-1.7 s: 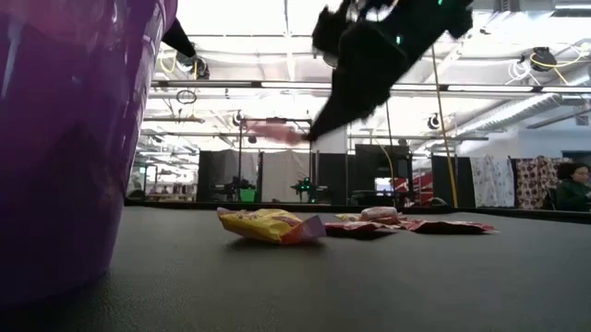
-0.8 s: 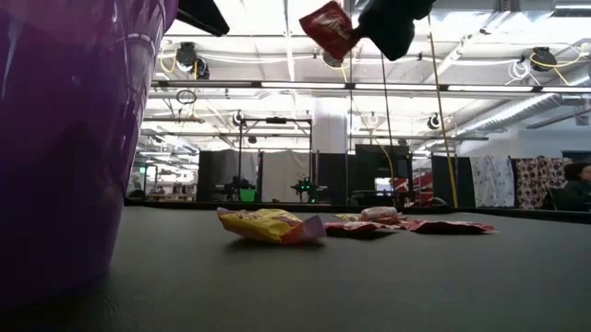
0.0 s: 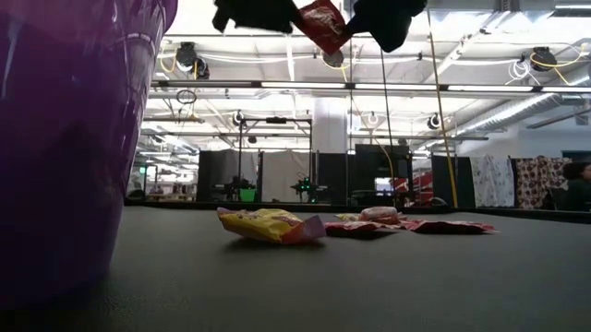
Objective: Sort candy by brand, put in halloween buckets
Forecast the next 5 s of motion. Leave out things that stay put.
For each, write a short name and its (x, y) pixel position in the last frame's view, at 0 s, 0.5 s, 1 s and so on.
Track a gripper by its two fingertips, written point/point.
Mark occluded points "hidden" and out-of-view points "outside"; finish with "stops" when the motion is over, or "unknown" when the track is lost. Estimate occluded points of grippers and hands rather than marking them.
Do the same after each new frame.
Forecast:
right gripper: (344, 29)/(347, 33) (342, 29)/(345, 34) (338, 30)/(343, 35) (354, 47)/(359, 52) (372, 67)/(378, 72) (391, 87)/(396, 92) stops

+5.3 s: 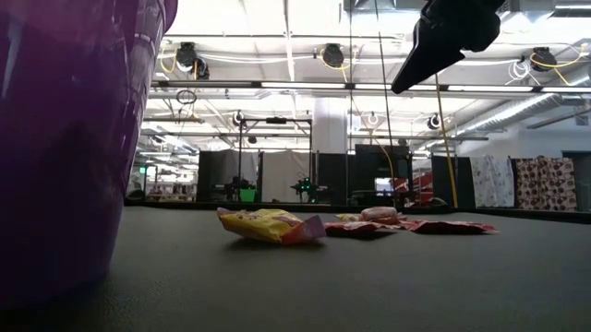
right gripper: (391, 88)/(396, 93) (387, 93)/(392, 98) (383, 91)/(388, 96) (373, 83)/(379, 88) (377, 136)/(383, 141) (386, 158)/(392, 164) (380, 165)/(386, 172) (370, 170)/(377, 179) (360, 176)/(368, 186) (385, 204)/(396, 211) (383, 216)/(398, 223)

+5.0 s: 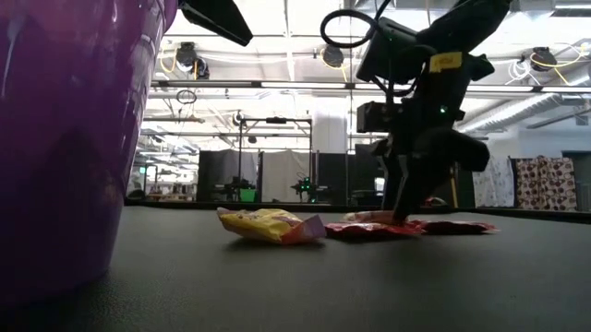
pink wrapped candy bar: (374, 217) (374, 216) (379, 216) (379, 216) (347, 139) (324, 81) (311, 52) (310, 48) (311, 49) stops
left gripper: (252, 36)/(245, 46) (252, 36)/(245, 46) (252, 36)/(245, 46) (252, 36)/(245, 46) (267, 25)/(259, 36) (282, 21)/(274, 33) (297, 28)/(288, 40) (307, 38)/(300, 48) (312, 45)/(307, 53) stops
right gripper: (383, 216)/(398, 223) (385, 215)/(394, 220) (389, 216)/(395, 220) (390, 217)/(396, 221) (357, 142)/(363, 147) (332, 87)/(337, 92) (319, 61)/(323, 67) (317, 57)/(321, 63) (318, 58)/(322, 65) (319, 59)/(323, 66) (329, 70)/(330, 78)

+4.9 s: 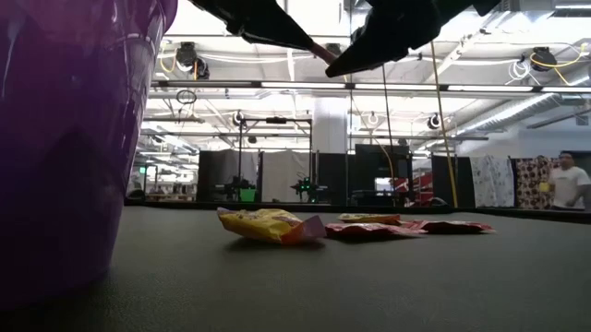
left gripper: (314, 42)/(309, 50) (299, 39)/(295, 45) outside outside outside outside outside outside outside outside outside
right gripper: (327, 67)/(329, 76) (336, 80)/(335, 88) (339, 86)/(338, 93) (342, 91)/(342, 99) (349, 104)/(352, 110) (351, 107)/(354, 112) (352, 109)/(355, 114) (351, 108)/(354, 113) stops

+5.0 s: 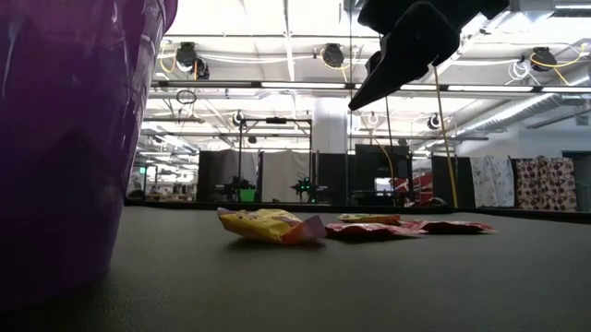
red Skittles packet: (449, 227) (449, 227) (449, 227) (449, 227) (454, 227) (461, 225) (452, 213) (444, 219) (445, 230) stops
left gripper: outside outside (214, 6)/(210, 10) (222, 32)/(212, 36) (223, 36)/(212, 41) (223, 36)/(212, 41) (223, 36)/(212, 41) (224, 36)/(212, 41) (223, 43)/(211, 47) (221, 50)/(209, 55) (220, 50)/(209, 55)
right gripper: (348, 105)/(352, 111) (392, 122)/(398, 127) (436, 139)/(444, 143) (452, 187)/(469, 196) (464, 222)/(483, 233) (476, 226)/(487, 233) (471, 210)/(478, 215) outside outside (445, 190)/(460, 192) (436, 213)/(452, 215)

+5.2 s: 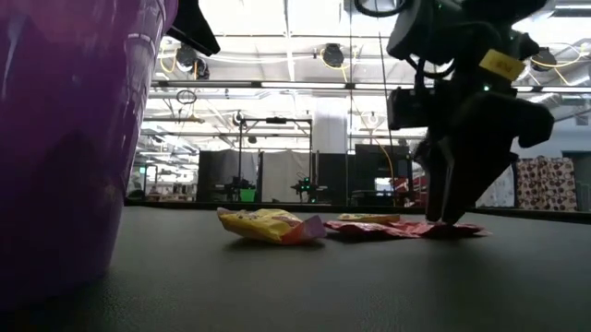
red Skittles packet: (445, 231) (465, 237) (465, 231) (459, 224) (452, 216) (438, 190) (412, 139) (392, 97) (392, 93) (392, 98) (391, 100)
left gripper: (220, 50)/(209, 55) (220, 50)/(209, 55) (221, 50)/(210, 55) (221, 50)/(210, 54) (221, 50)/(210, 54) (238, 46)/(228, 52) (280, 35)/(273, 47) (323, 27)/(318, 43) (371, 30)/(364, 43) (378, 42)/(378, 57) (391, 65)/(387, 71)
right gripper: (432, 221)/(449, 224) (461, 209)/(470, 211) (461, 227)/(494, 235) (467, 227)/(492, 236) (473, 222)/(483, 227) (457, 191)/(464, 196) (429, 132)/(434, 137) (407, 82)/(411, 89) stops

